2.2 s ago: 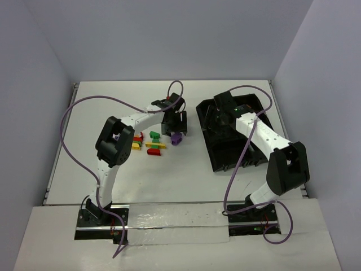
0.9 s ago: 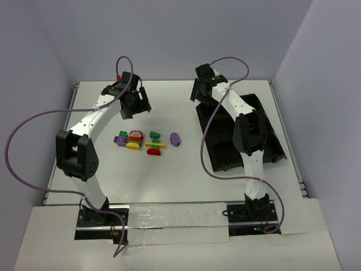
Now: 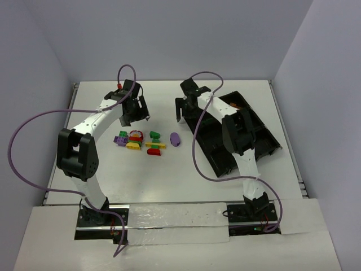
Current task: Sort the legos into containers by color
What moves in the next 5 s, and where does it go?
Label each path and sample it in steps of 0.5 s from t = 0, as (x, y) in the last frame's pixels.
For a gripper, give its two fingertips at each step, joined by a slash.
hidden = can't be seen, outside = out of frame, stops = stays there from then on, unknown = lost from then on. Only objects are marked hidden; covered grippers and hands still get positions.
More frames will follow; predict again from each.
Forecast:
purple rounded brick: (175, 139) (175, 139) (175, 139) (175, 139) (175, 139) (174, 139) (174, 139) (178, 136) (203, 130) (219, 133) (214, 139)
robot's left gripper: (131, 125)/(146, 120) (131, 125)/(146, 120) (128, 127)/(144, 122) (127, 126)/(142, 121) (126, 129)/(141, 124) (124, 130)/(141, 124) (123, 130)/(139, 124) (122, 130)/(138, 123) (121, 129)/(137, 123) stops
robot's right gripper: (179, 121)/(191, 121) (185, 110)/(198, 110) (202, 118)/(216, 120) (195, 119)/(208, 120) (178, 122)/(192, 119) (173, 137)/(187, 133) (169, 139)/(182, 136) (174, 137)/(180, 136) (211, 118)/(217, 119) (215, 126)/(229, 129) (192, 121)/(206, 119)

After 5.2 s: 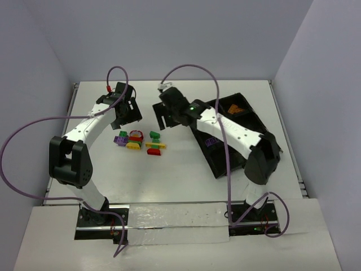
green rounded brick: (155, 135) (155, 135) hidden hidden hidden (198, 115) hidden hidden hidden hidden (198, 120)
robot's left gripper: (121, 127)/(137, 121) (108, 127)/(123, 118) (106, 124)/(121, 114) (108, 124)/(123, 114) (112, 123)/(127, 113) (121, 126)/(136, 118) (123, 127)/(138, 120) (129, 145)/(143, 139) (133, 156)/(146, 149) (125, 154)/(138, 146) (123, 154)/(136, 147)
robot's right gripper: (162, 124)/(176, 119) (151, 136)/(163, 130) (154, 138)/(163, 133) (156, 133)/(159, 132) (182, 103)/(186, 103) (198, 109)/(206, 109) (192, 110)/(201, 109) (165, 134)/(172, 131) (166, 142)/(170, 140) (165, 146)/(169, 141) (161, 148)/(165, 143)

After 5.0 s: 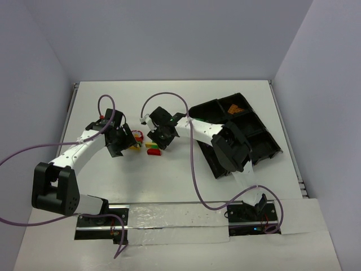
long yellow plate: (156, 145) (156, 141) (160, 135) (160, 133) (159, 134) (157, 133) (156, 132) (156, 131) (166, 135) (172, 141) (174, 144)
red and green brick stack: (154, 150) (154, 146) (155, 139) (155, 136) (153, 136) (152, 136) (151, 136) (151, 135) (147, 135) (140, 135) (141, 134)
robot's left gripper: (123, 154)/(136, 147) (121, 154)/(134, 146) (118, 141)/(135, 133) (141, 136)/(152, 126) (146, 137)/(155, 128) (148, 139)/(156, 131) (151, 139)/(157, 132) (154, 135)/(157, 131) (151, 135)/(154, 131) (138, 136)/(142, 132) (143, 134)/(147, 131)
robot's right gripper: (161, 148)/(165, 143) (161, 146)/(162, 145) (166, 145)/(168, 144) (164, 140)/(166, 139) (162, 141)/(164, 140) (162, 140)/(163, 139) (162, 140)/(163, 139) (162, 139)/(164, 138) (173, 139)/(174, 139) (175, 150)/(182, 148) (167, 133)/(175, 131)

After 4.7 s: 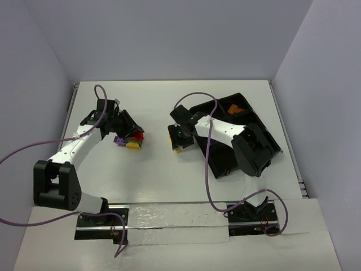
long yellow plate: (174, 144) (174, 144) (174, 144) (174, 144) (174, 144) (174, 144) (171, 137) (165, 130) (164, 133) stops
red and green brick stack: (138, 134) (143, 134) (149, 134) (153, 137) (156, 142) (159, 148) stops
robot's left gripper: (138, 134)/(142, 130) (146, 134)/(150, 131) (153, 126)/(156, 123) (154, 140)/(159, 138) (147, 142)/(159, 137) (143, 128)/(154, 122) (143, 129)/(154, 122) (152, 131)/(160, 122) (155, 130)/(162, 122) (160, 128)/(165, 123) (161, 127)/(164, 124)
robot's right gripper: (173, 149)/(182, 147) (166, 133)/(174, 131) (164, 134)/(170, 131) (180, 136)/(188, 134) (179, 144)/(187, 142) (175, 150)/(182, 148) (177, 147)/(178, 147) (168, 139)/(169, 138) stops

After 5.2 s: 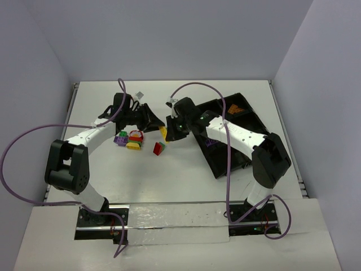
long yellow plate: (164, 133) (162, 133) (161, 132) (161, 129) (161, 128) (160, 128) (160, 128) (159, 128) (155, 127) (154, 125) (152, 126)
small green square brick: hidden hidden (164, 128) (164, 125) (164, 124) (164, 124) (165, 124) (168, 124) (182, 119) (206, 113) (209, 113)
robot's left gripper: (161, 127)/(164, 124) (158, 125)/(161, 122) (159, 122)/(160, 121) (160, 118)/(160, 117) (160, 117)/(160, 115) (160, 117)/(160, 115) (159, 117)/(160, 116) (157, 117)/(157, 116) (152, 116)/(153, 115) stops
robot's right gripper: (167, 139)/(168, 139) (161, 130)/(169, 127) (168, 121)/(174, 121) (165, 123)/(170, 124) (164, 125)/(167, 125) (162, 127)/(163, 128) (162, 127)/(163, 128) (168, 127)/(169, 128) (180, 121)/(184, 123) (205, 107)/(211, 109) (204, 110)/(214, 112)

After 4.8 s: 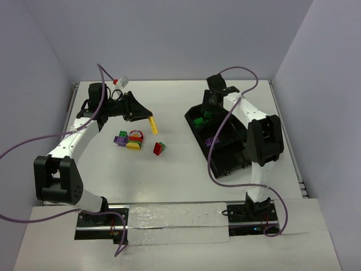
long yellow plate: (153, 125) (152, 126) (151, 125) (149, 124) (151, 123) (192, 111) (244, 127) (244, 129) hidden hidden hidden
robot's left gripper: (150, 115)/(152, 113) (149, 117)/(151, 115) (147, 117)/(149, 114) (145, 117)/(148, 113) (144, 116)/(147, 113) (132, 123)/(144, 115) (130, 122)/(143, 115) (130, 123)/(143, 115) (130, 124)/(143, 116) (137, 139)/(151, 138) (147, 145)/(161, 147)
robot's right gripper: (205, 112)/(213, 114) (199, 107)/(209, 108) (159, 124)/(168, 120) (150, 126)/(160, 122) (150, 128)/(151, 127) (197, 117)/(198, 117) (244, 126)/(246, 127) (245, 122)/(250, 126) (237, 112)/(247, 118) (187, 122)/(198, 124) (188, 123)/(199, 124)

